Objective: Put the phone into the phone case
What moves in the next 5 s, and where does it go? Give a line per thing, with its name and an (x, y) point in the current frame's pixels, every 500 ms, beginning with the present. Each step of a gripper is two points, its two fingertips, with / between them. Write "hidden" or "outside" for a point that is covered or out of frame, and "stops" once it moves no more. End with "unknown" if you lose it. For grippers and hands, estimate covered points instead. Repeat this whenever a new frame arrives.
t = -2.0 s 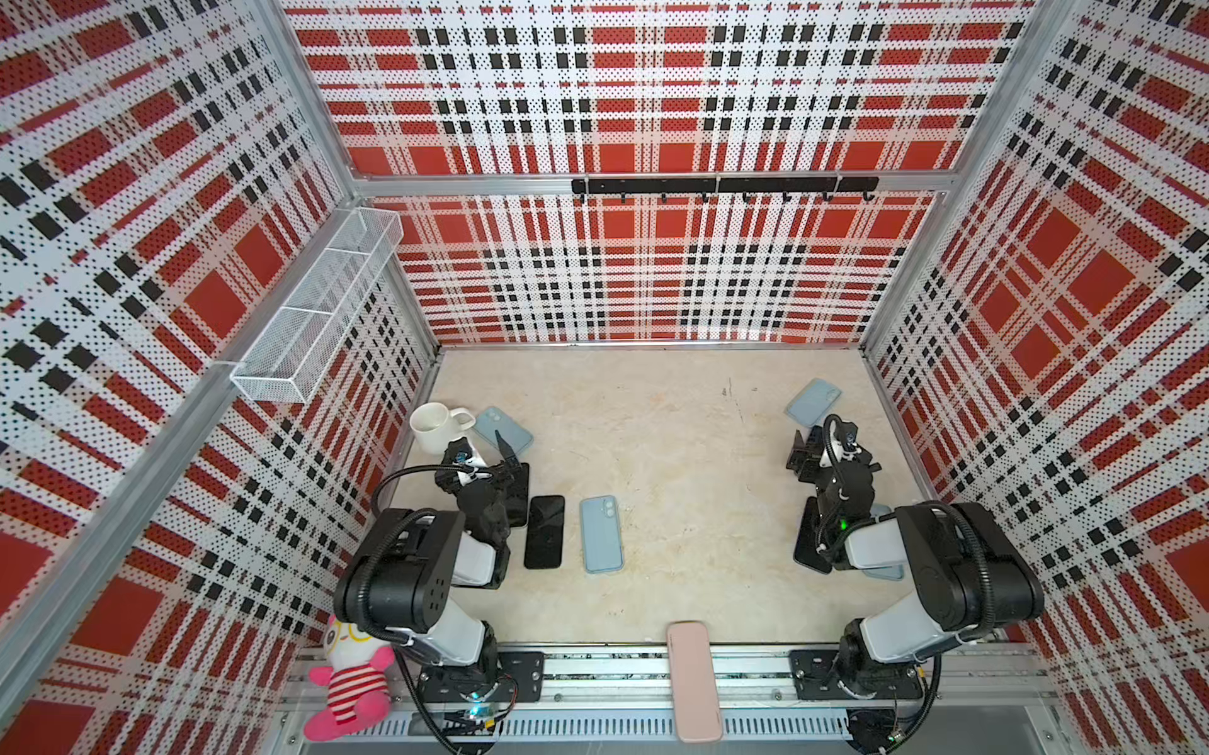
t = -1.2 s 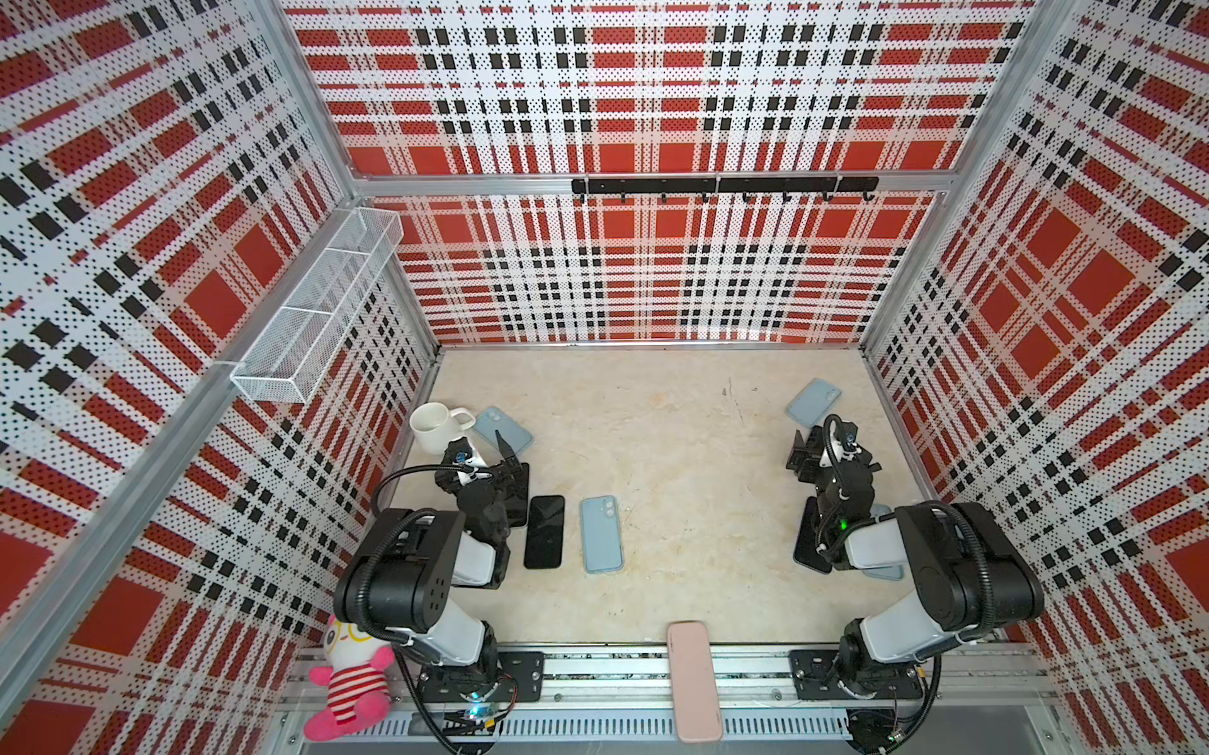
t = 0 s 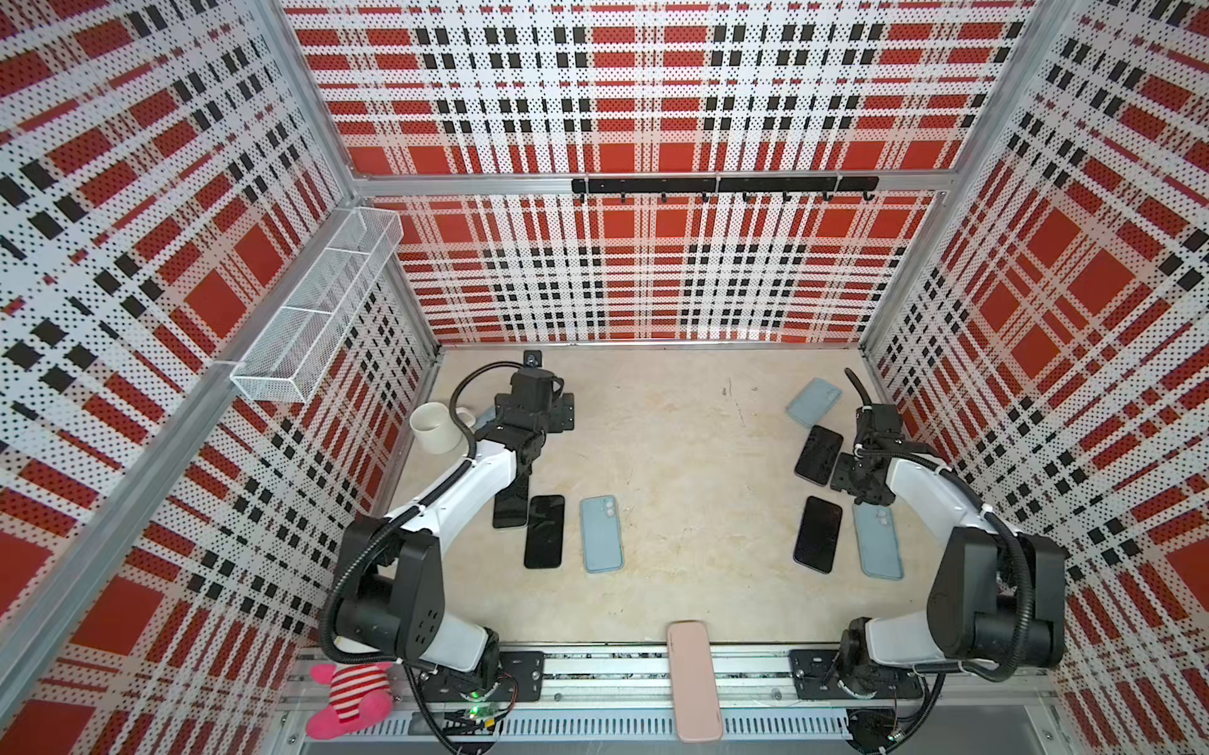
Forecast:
light blue phone case: (878, 540) (878, 540) (871, 545) (839, 489) (737, 469) (696, 462) (688, 468) stops
robot's left gripper: (513, 401)/(560, 400) (514, 410)/(561, 412) (508, 410)/(555, 411) (510, 408)/(556, 409) (507, 407)/(554, 407) (480, 418)/(527, 410) (482, 427)/(527, 420) (484, 433)/(529, 428) (495, 469)/(539, 466) (492, 490)/(536, 489) (497, 491)/(535, 490)
robot's right gripper: (841, 481)/(870, 491) (851, 509)/(865, 514) (856, 517)/(859, 519) (817, 464)/(819, 464) (700, 462)/(701, 461) (672, 466)/(672, 465) (671, 481)/(671, 471) (665, 445)/(688, 425) (675, 439)/(713, 437) stops

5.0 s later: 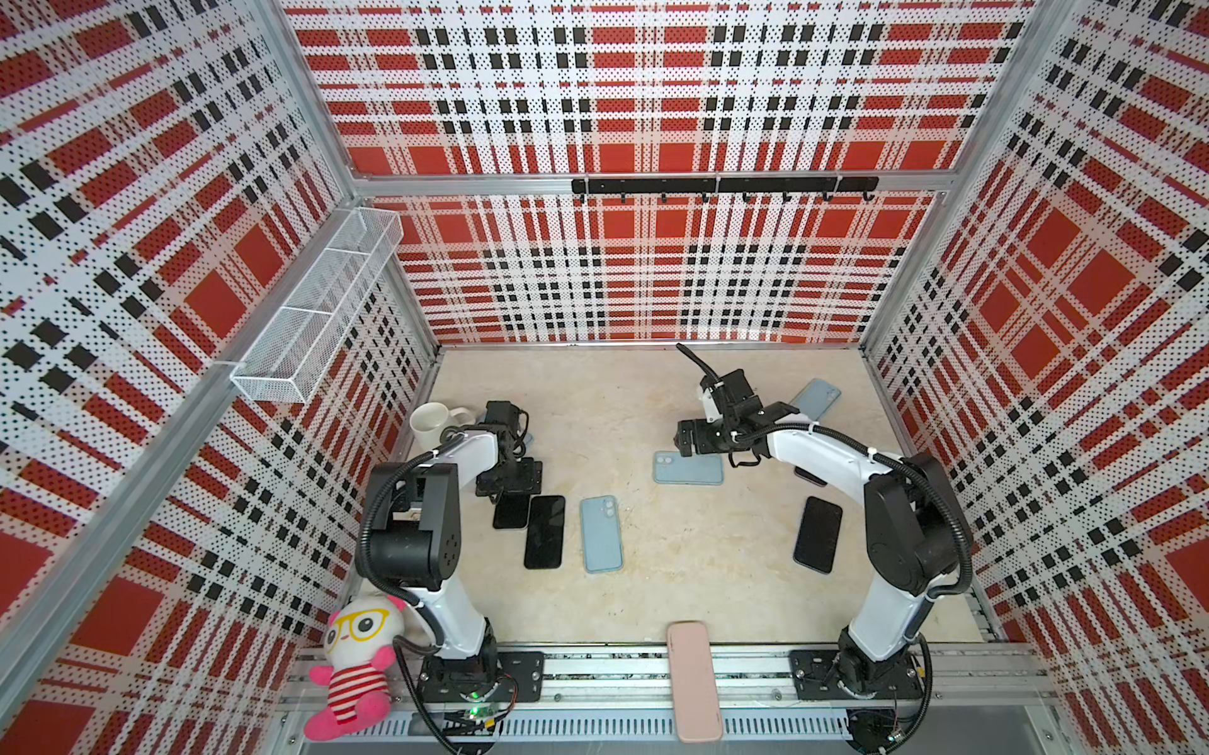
black smartphone: (512, 495) (512, 495) (512, 495) (512, 495) (512, 495) (519, 487) (565, 455) (629, 441) (638, 433) stops
robot's left gripper: (497, 491)/(535, 490) (497, 490)/(533, 488) (497, 475)/(540, 475) (493, 495)/(537, 494) (501, 495)/(535, 494) (505, 480)/(539, 479) (552, 452)/(581, 443) (619, 449)/(632, 424) (632, 441)/(635, 410) stops
robot's right gripper: (676, 441)/(717, 437) (672, 436)/(713, 432) (659, 431)/(697, 426) (659, 436)/(696, 431) (657, 436)/(694, 430) (653, 432)/(688, 426) (669, 453)/(699, 438) (649, 468)/(666, 451) (642, 457)/(652, 447) stops

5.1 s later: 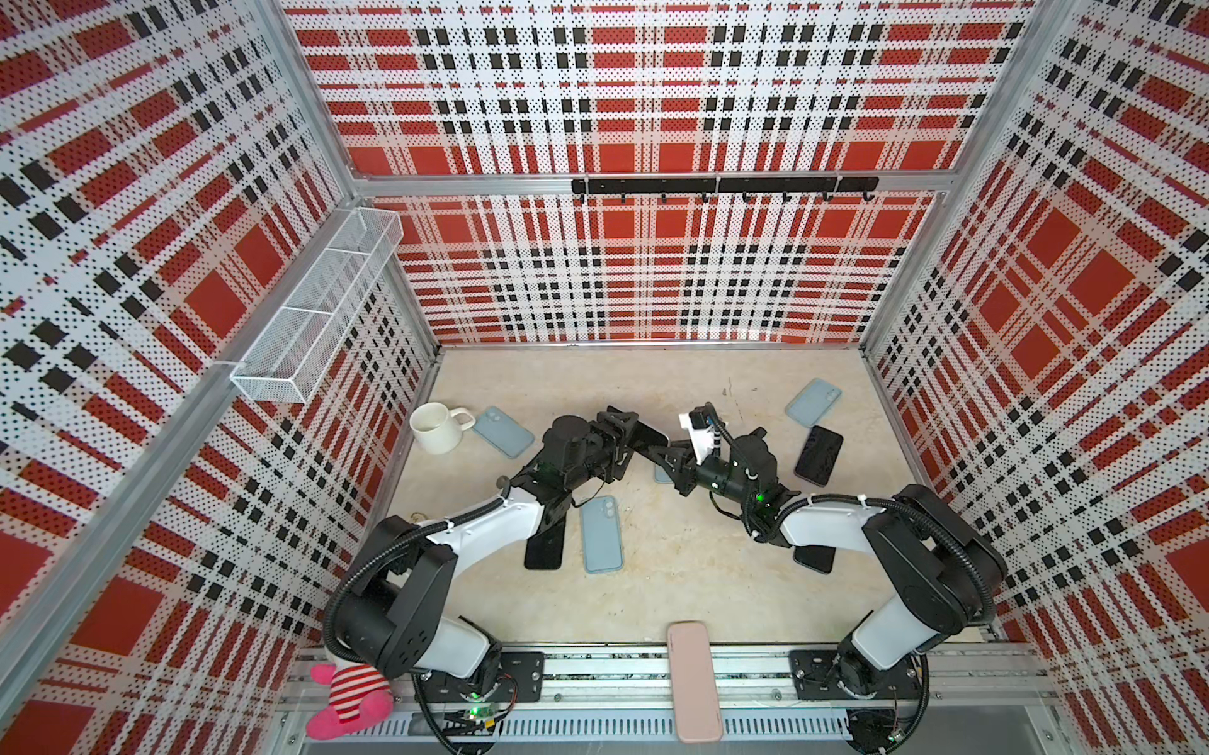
light blue phone case: (688, 468) (688, 468) (688, 468) (688, 468) (688, 468) (681, 484) (679, 499) stops
black smartphone: (640, 436) (662, 430) (738, 402) (763, 423) (762, 436) (756, 459) (733, 481) (714, 493) (707, 496) (699, 496) (688, 495)
robot's left gripper: (633, 446)/(636, 416) (628, 447)/(636, 409) (613, 401)/(643, 388) (645, 442)/(667, 442) (648, 460)/(662, 460) (650, 468)/(652, 468) (644, 487)/(648, 488) (642, 491)/(657, 492) (645, 491)/(659, 491) (647, 492)/(666, 491) (643, 491)/(668, 489)
robot's right gripper: (649, 450)/(653, 447) (654, 446)/(656, 444) (746, 403)/(749, 403) (778, 450)/(780, 451) (776, 453)/(778, 454) (773, 464)/(775, 466) (745, 489)/(747, 491) (727, 496)/(729, 498) (724, 502)/(726, 505) (714, 502)/(716, 504) (699, 503)/(700, 505)

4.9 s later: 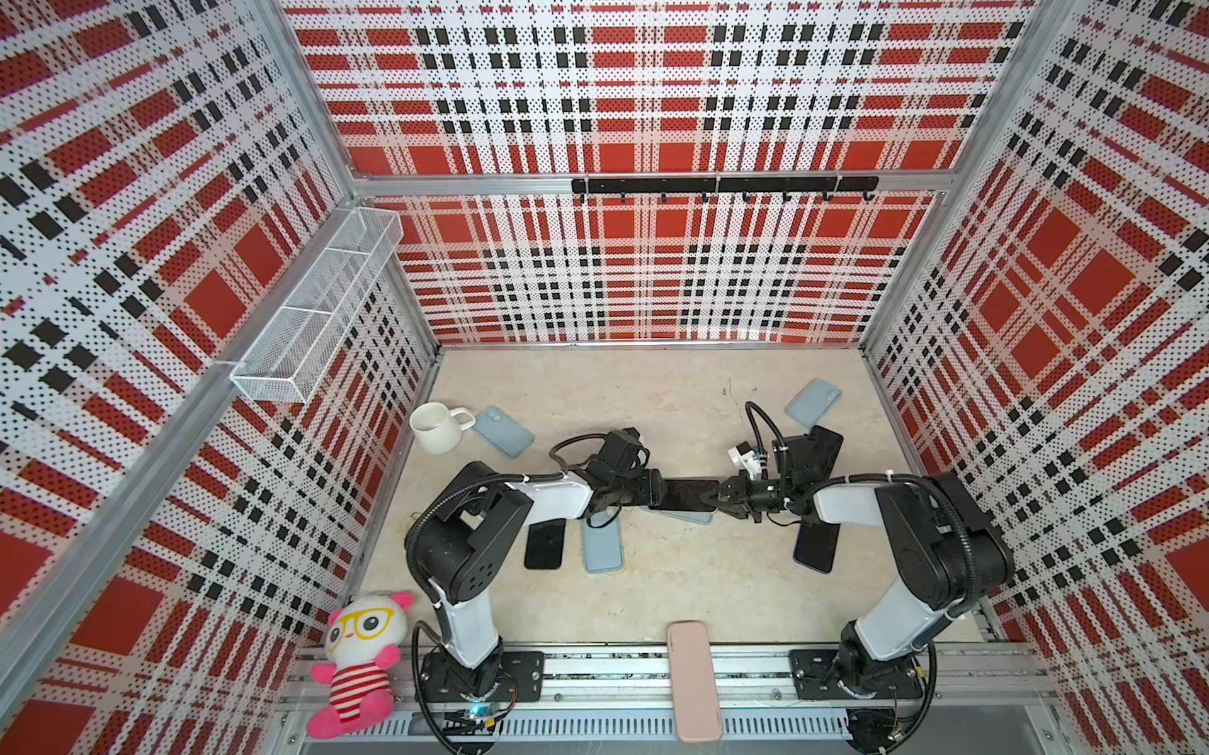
robot's right gripper: (703, 502)/(704, 504) (698, 506)/(700, 508) (699, 509)/(700, 511) (698, 502)/(699, 505) (710, 507)/(720, 514) (721, 502)/(737, 508) (728, 514)/(737, 517) (726, 516)/(732, 518) stops

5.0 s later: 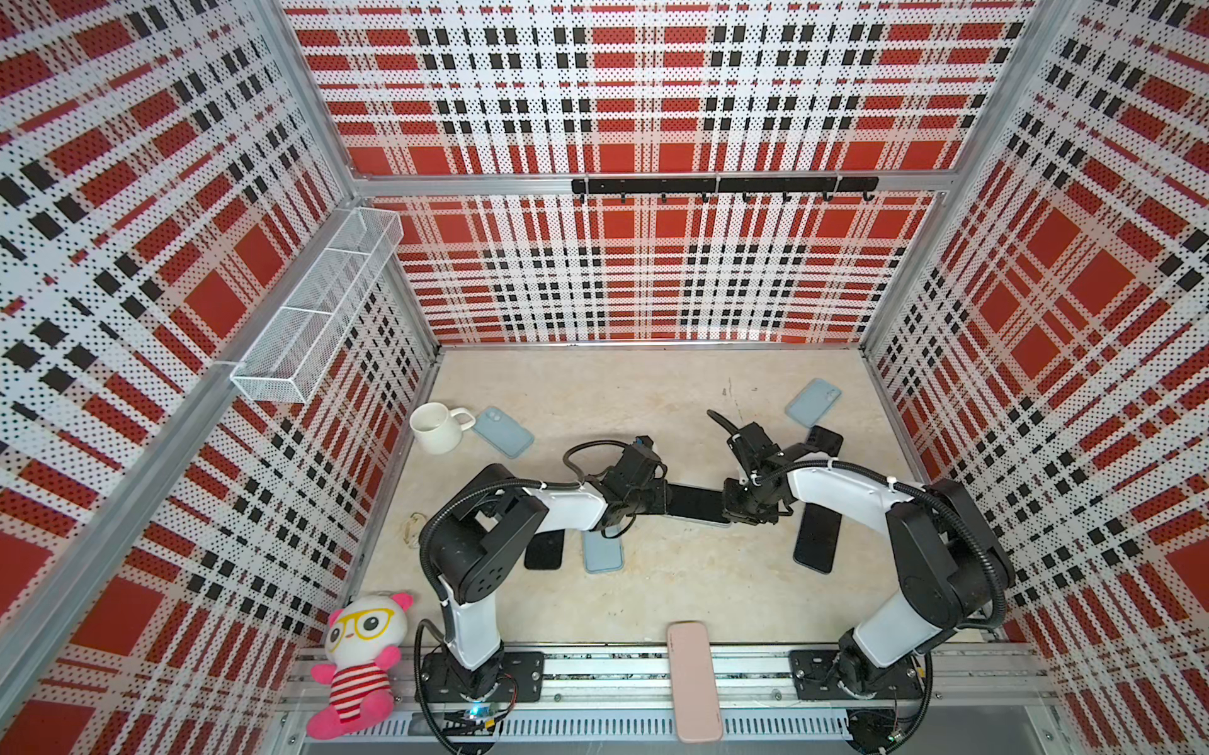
robot's left gripper: (659, 499)/(670, 499) (657, 499)/(669, 499) (655, 497)/(663, 497) (659, 492)/(664, 492) (660, 488)/(663, 489) (654, 486)/(667, 486) (607, 490)/(637, 486) (590, 504)/(629, 499) (593, 503)/(633, 501) (564, 484)/(603, 477) (551, 469)/(589, 462)
robot's right gripper: (729, 524)/(732, 525) (726, 525)/(730, 526) (737, 499)/(746, 501) (732, 502)/(741, 503) (724, 500)/(732, 501) (726, 495)/(737, 495) (709, 484)/(733, 464) (708, 519)/(723, 479) (704, 523)/(710, 481) (702, 529)/(706, 488) (698, 522)/(707, 491)

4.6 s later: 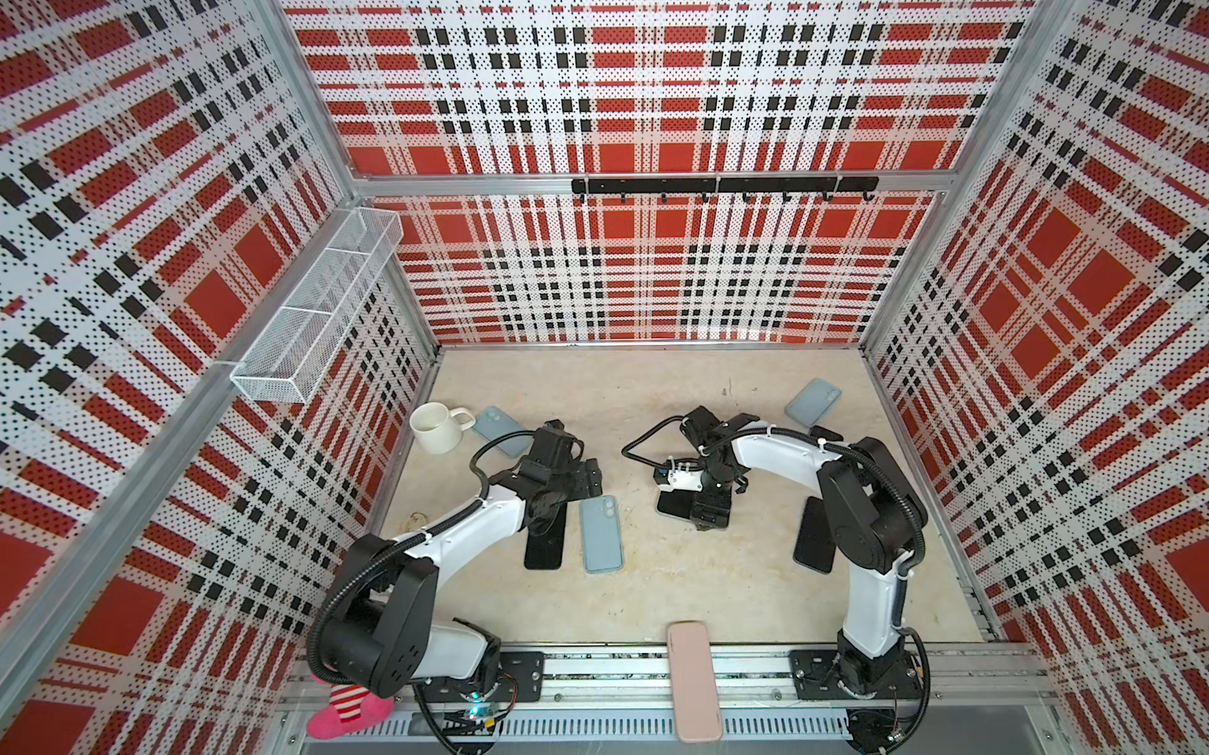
light blue phone case: (693, 506) (698, 499) (710, 474) (732, 422) (735, 405) stops
black smartphone: (693, 506) (698, 498) (710, 472) (732, 422) (735, 405) stops
robot's left gripper: (561, 482)/(599, 475) (549, 466)/(588, 458) (547, 454)/(585, 450) (537, 456)/(576, 452) stops
robot's right gripper: (701, 528)/(705, 488) (699, 520)/(709, 491) (704, 484)/(730, 466) (723, 423)/(756, 420) (723, 406)/(753, 409) (715, 405)/(753, 408) (783, 396)/(814, 404) (795, 392)/(816, 399) (794, 393)/(803, 396) (799, 394)/(800, 395) (800, 392)/(815, 397)

